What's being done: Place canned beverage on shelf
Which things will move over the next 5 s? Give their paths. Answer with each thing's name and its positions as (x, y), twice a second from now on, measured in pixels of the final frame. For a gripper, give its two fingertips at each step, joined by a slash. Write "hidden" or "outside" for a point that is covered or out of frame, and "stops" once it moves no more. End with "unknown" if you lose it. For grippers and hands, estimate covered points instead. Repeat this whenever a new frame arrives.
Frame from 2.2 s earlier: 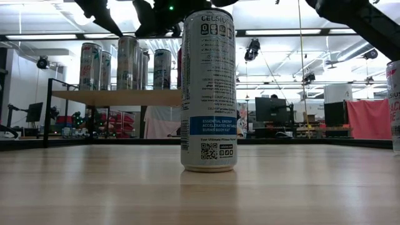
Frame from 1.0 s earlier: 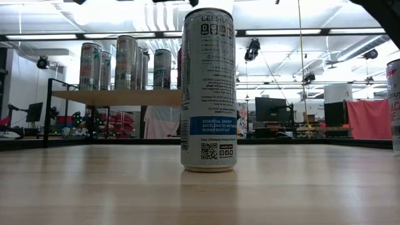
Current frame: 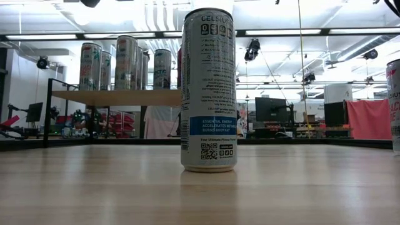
robot's right gripper: outside outside (310, 13)/(310, 13) (362, 29)/(362, 29) (376, 39)/(378, 40) (376, 40)/(397, 43) outside (384, 55)/outside (382, 64)/(395, 64) outside outside

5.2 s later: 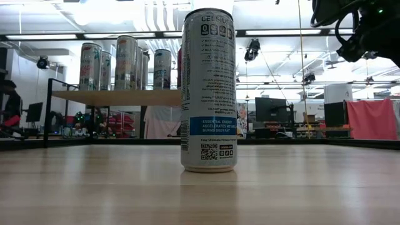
white Celsius can with peach lettering and palm trees: hidden hidden hidden hidden (362, 71) (291, 54) (219, 37) (160, 23) (150, 21) (139, 19) (127, 12)
robot's left gripper: outside outside outside outside outside outside outside outside (146, 16)/(135, 3) (142, 19)/(130, 6) (153, 27)/(149, 19)
robot's right gripper: outside outside outside outside (366, 56)/(374, 59) outside/(262, 11) outside/(209, 15) (172, 1)/(178, 14) outside/(167, 6) (157, 1)/(161, 6) outside/(160, 5)

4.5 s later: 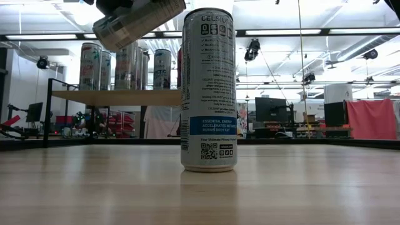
white Celsius can with peach lettering and palm trees: (139, 19) (127, 12) (116, 6) (105, 3) (92, 16) (80, 29) (77, 35) (78, 15) (84, 0) (102, 0) hidden
robot's left gripper: (142, 19)/(130, 6) (153, 27)/(149, 19) (147, 21)/(147, 15) outside (104, 18)/(109, 11) (89, 33)/(96, 28) (89, 37)/(95, 30) outside outside outside outside
robot's right gripper: (157, 1)/(161, 6) outside/(160, 5) outside/(168, 0) outside/(179, 4) (166, 7)/(180, 14) (169, 29)/(183, 32) (167, 27)/(182, 31) outside/(162, 3) outside outside outside

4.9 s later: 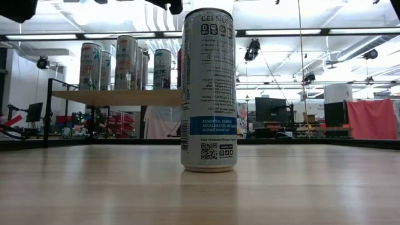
white Celsius can with peach lettering and palm trees: hidden hidden hidden (145, 0) (159, 0) (158, 0) (149, 4) (141, 7) (126, 15) (102, 29) (90, 37)
robot's left gripper: outside outside outside outside outside outside outside outside (119, 5)/outside (99, 20)/(113, 16) (88, 29)/(101, 26)
robot's right gripper: outside outside outside outside/(142, 2) (148, 12)/(161, 17) (147, 12)/(160, 18) (147, 12)/(160, 18) (146, 12)/(160, 18) (145, 7)/(164, 15) (147, 9)/(165, 16) (147, 12)/(165, 20)

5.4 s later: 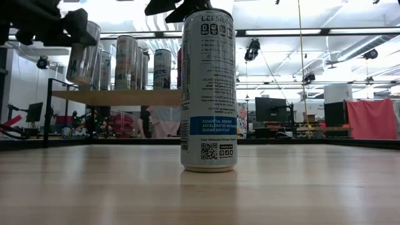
white Celsius can with peach lettering and palm trees: (83, 53) (83, 58) (82, 60) stops
robot's left gripper: (82, 43)/(94, 41) (80, 49)/(94, 47) (79, 52)/(93, 51) (77, 53)/(93, 53) (75, 54)/(93, 54) (72, 49)/(94, 49) (72, 36)/(93, 35) (83, 9)/(103, 9) outside outside outside
robot's right gripper: (148, 14)/(166, 21) (148, 15)/(166, 21) (149, 17)/(167, 23) (150, 17)/(167, 23) (150, 18)/(167, 24) (150, 18)/(167, 24) (150, 18)/(167, 24) (150, 16)/(167, 22) (167, 9)/(182, 16) outside/(184, 2) outside

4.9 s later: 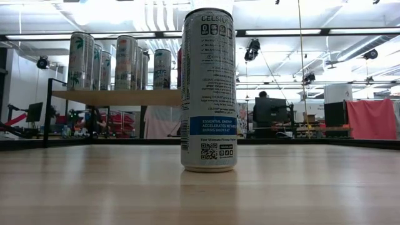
robot's left gripper: outside (96, 8)/(96, 8) (99, 15)/(99, 15) (97, 30)/(97, 30) (97, 36)/(97, 36) (93, 38)/(93, 38) (92, 36)/(92, 36) (96, 31)/(96, 31) (99, 36)/(99, 36) (101, 42)/(101, 42) (99, 40)/(99, 40)

